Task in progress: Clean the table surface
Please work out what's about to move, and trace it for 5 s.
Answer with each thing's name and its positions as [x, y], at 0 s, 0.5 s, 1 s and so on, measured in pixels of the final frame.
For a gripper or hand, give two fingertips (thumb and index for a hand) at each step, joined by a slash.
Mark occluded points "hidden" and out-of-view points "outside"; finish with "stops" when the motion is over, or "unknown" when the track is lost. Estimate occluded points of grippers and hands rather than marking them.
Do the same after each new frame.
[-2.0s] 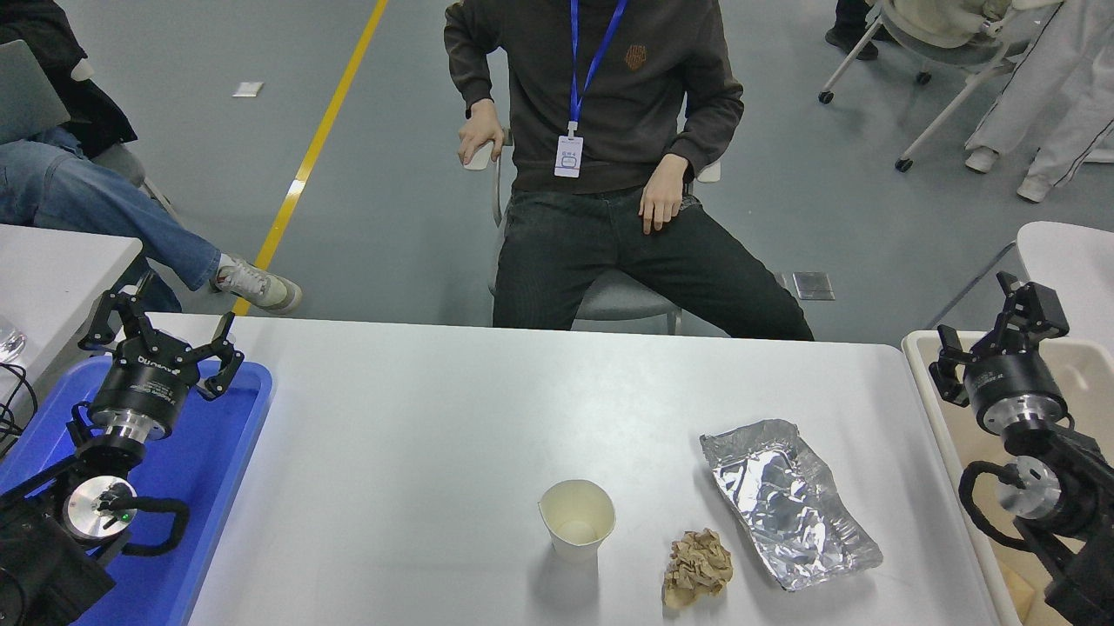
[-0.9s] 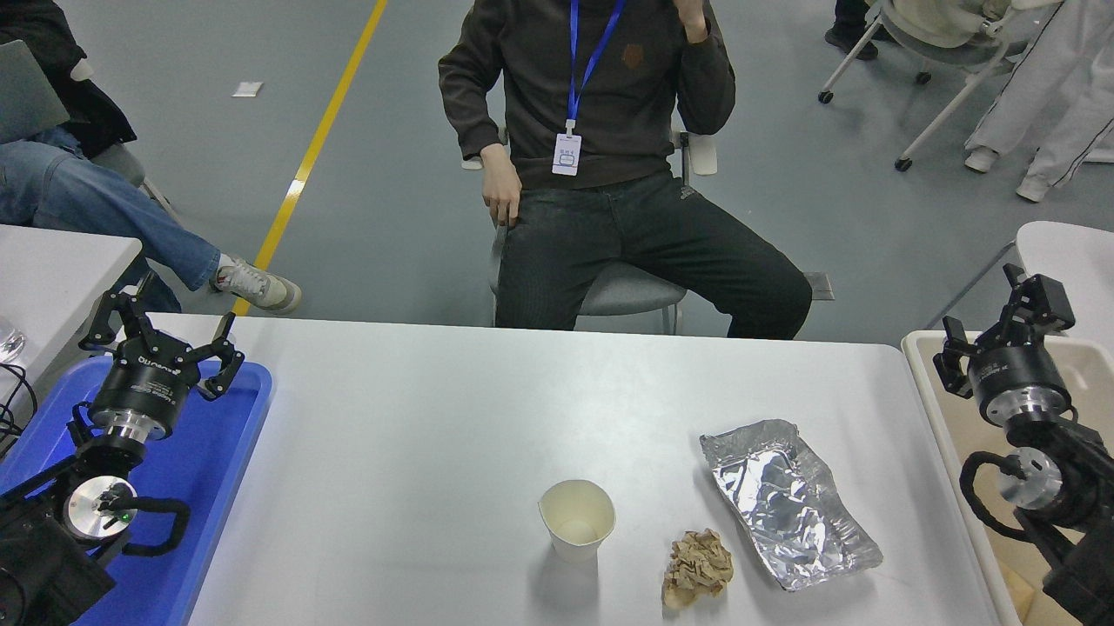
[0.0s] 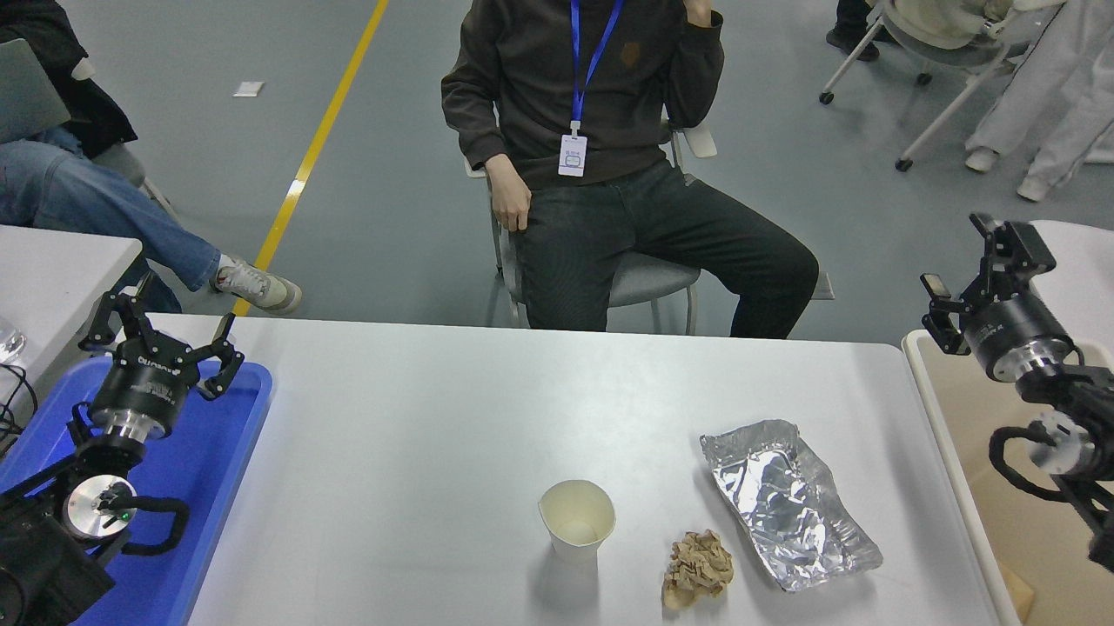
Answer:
white paper cup: [576, 520] [576, 520] [576, 520] [576, 520] [576, 520] [576, 520] [576, 520] [576, 518] [556, 481] [511, 405] [558, 271]
robot's right gripper: [981, 215]/[933, 270] [849, 167]/[860, 222] [662, 226]/[714, 230] [579, 347]/[630, 315] [585, 432]/[631, 394] [560, 498]/[606, 463] [558, 523]/[592, 496] [579, 512]/[579, 512] [581, 510]/[581, 510] [517, 453]/[517, 453] [539, 281]/[539, 281]

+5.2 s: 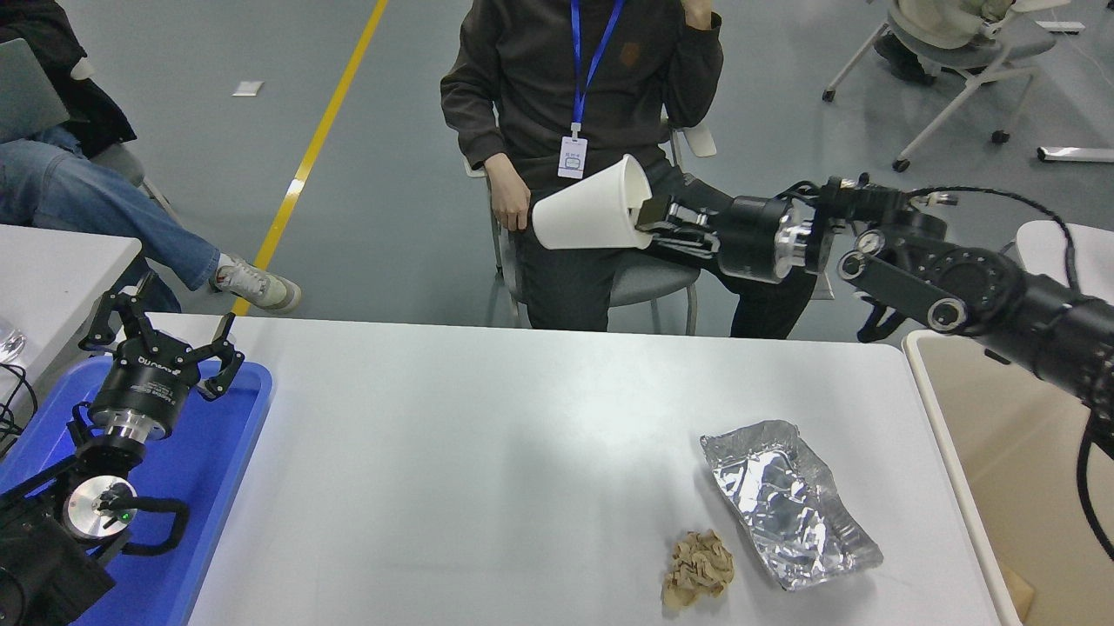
white paper cup: [595, 209] [859, 161] [1055, 226] hidden hidden [1075, 507] [1071, 505] hidden hidden hidden hidden
robot's right gripper: [596, 224]/[596, 224] [849, 155]/[849, 155] [1068, 238]/[1068, 238] outside outside [1095, 524]/[1095, 524] [1086, 524]/[1088, 527] [1082, 476]/outside outside outside outside

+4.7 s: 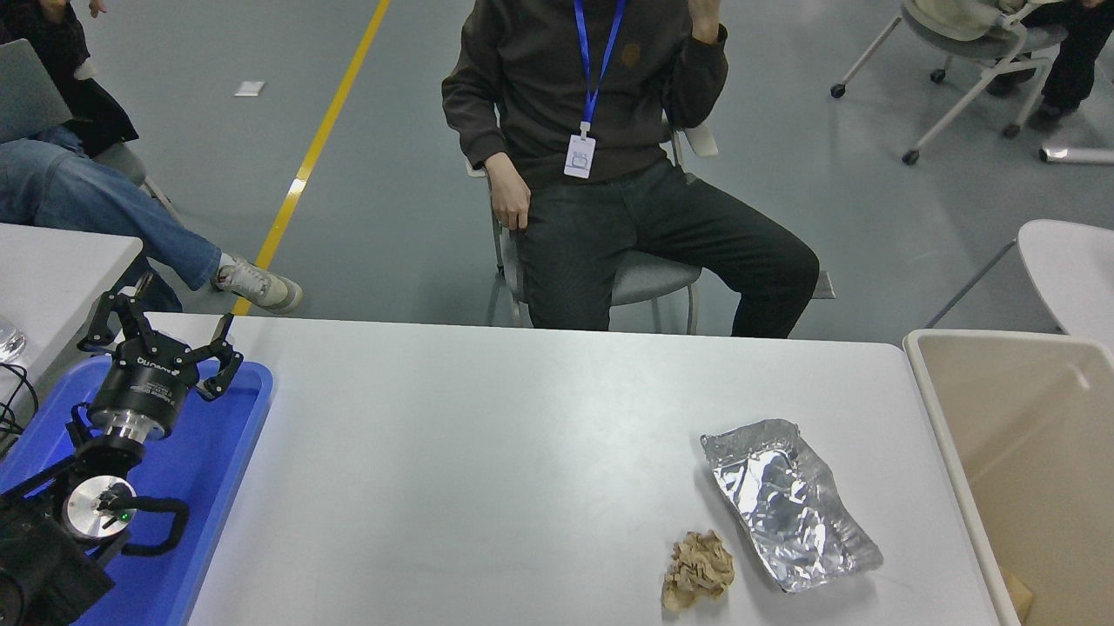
left hand: [529, 209]/[524, 230] [534, 207]/[531, 228] [548, 203]/[550, 226] [553, 202]/[555, 224] [547, 203]/[548, 226] [530, 207]/[526, 228] [504, 213]/[497, 232] [494, 214]/[487, 233] stops
robot's right gripper: outside outside/[1111, 48] [1094, 101]/[1018, 166] [1020, 225]/[958, 276] [1036, 224]/[976, 277] outside/[1070, 203] [938, 167]/[976, 208] [843, 306]/[900, 297] [790, 434]/[838, 415] [781, 487]/[824, 468] [792, 505]/[829, 488]

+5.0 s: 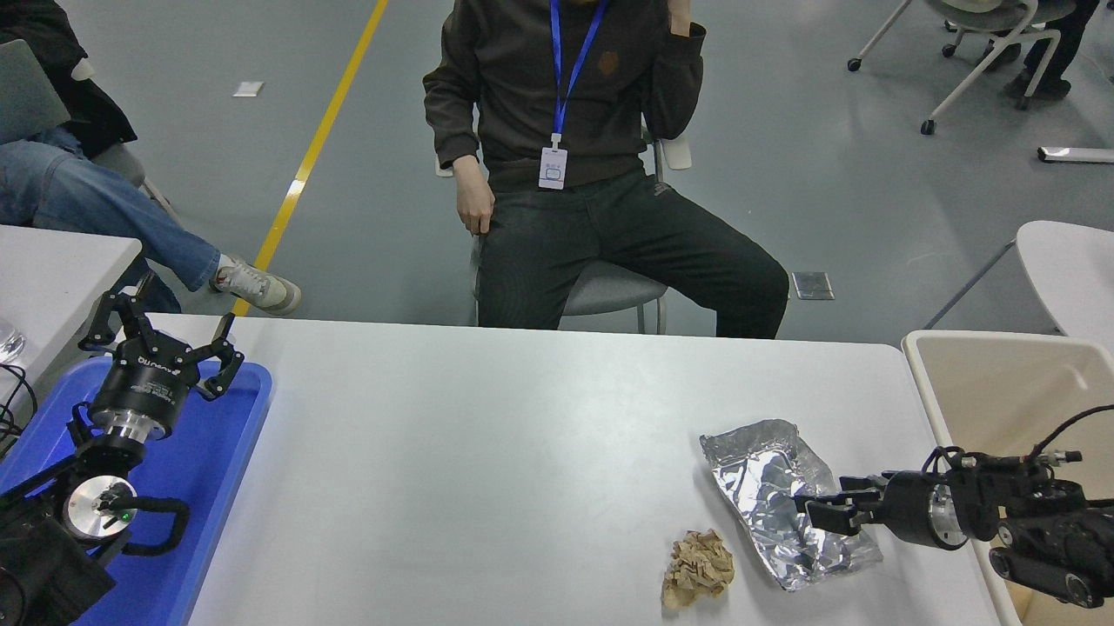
silver foil tray: [787, 504] [787, 504] [795, 514] [787, 435] [795, 324] [820, 247] [958, 165] [1083, 179] [1104, 299] [1098, 396] [1084, 460]
left hand: [493, 214]/[486, 233] [493, 214]/[486, 233] [493, 214]/[486, 233] [493, 214]/[486, 233] [493, 214]/[486, 233] [493, 214]/[486, 233] [493, 214]/[486, 233] [490, 214]/[483, 233] [477, 214]/[468, 233] [462, 214]/[453, 233] [457, 214]/[448, 233]
robot's right gripper: [791, 505]/[830, 487] [809, 499]/[809, 499] [813, 498]/[813, 498] [807, 432]/[807, 432] [812, 339]/[812, 339] [836, 245]/[836, 245] [981, 166]/[981, 166] outside outside outside outside

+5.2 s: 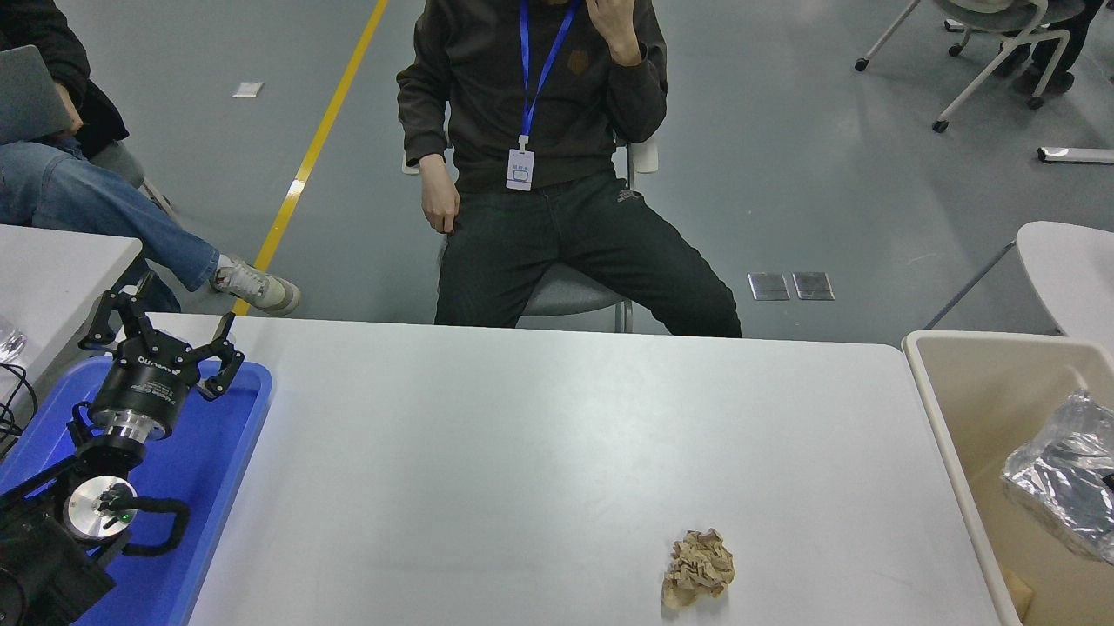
left hand: [458, 214]/[449, 233] [467, 213]/[461, 233] [496, 217]/[494, 238] [520, 217]/[520, 237] stops
robot's right gripper: outside outside outside outside outside/[1105, 200] outside/[1047, 79] [1042, 105]/[971, 172] [1001, 211]/[935, 263] [974, 277]/[912, 324] [976, 285]/[914, 332] [1076, 188]/[1021, 252]

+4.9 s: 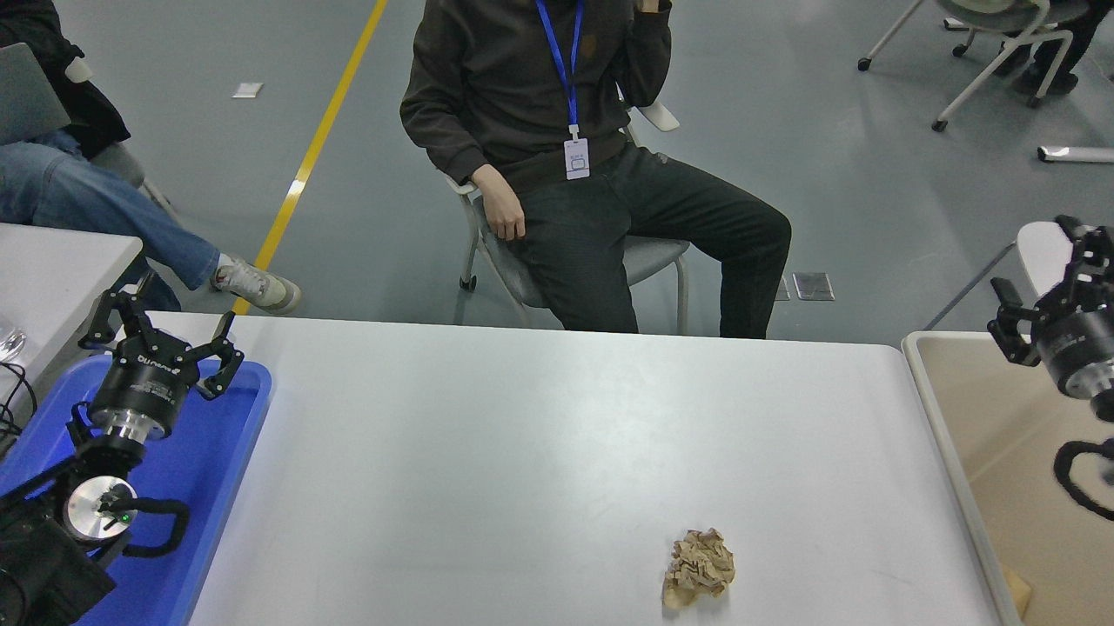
crumpled brown paper: [698, 569] [698, 569] [698, 569] [698, 569] [698, 569] [697, 569] [699, 567] [699, 542] [644, 449] [647, 227] [856, 82]
robot's right gripper: [1074, 206]/[1012, 265] [933, 184]/[952, 235] [789, 333]/[839, 325] [713, 492]/[756, 467] [686, 555]/[727, 527] [680, 574]/[722, 548] [689, 573]/[706, 563] [696, 564]/[696, 564] [634, 476]/[634, 476] [616, 247]/[616, 247] [813, 68]/[813, 68]

